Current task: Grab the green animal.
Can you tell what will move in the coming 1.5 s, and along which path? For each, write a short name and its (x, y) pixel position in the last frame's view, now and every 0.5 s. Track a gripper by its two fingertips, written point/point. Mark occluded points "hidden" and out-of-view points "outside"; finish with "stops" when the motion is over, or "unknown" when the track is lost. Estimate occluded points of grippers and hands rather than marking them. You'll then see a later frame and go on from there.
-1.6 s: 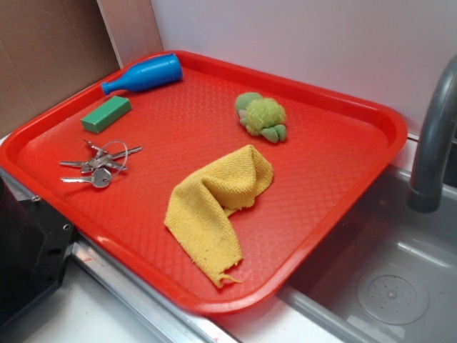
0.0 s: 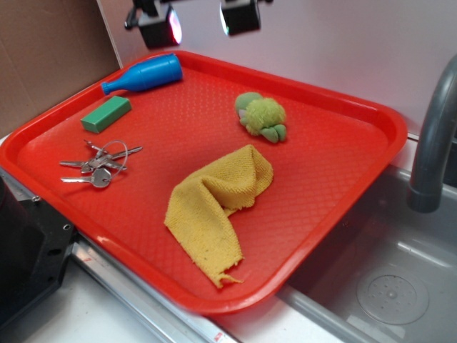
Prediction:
black robot gripper: (176, 43)/(228, 35) (207, 90)/(255, 82) (236, 112)/(281, 104) (242, 121)/(285, 117)

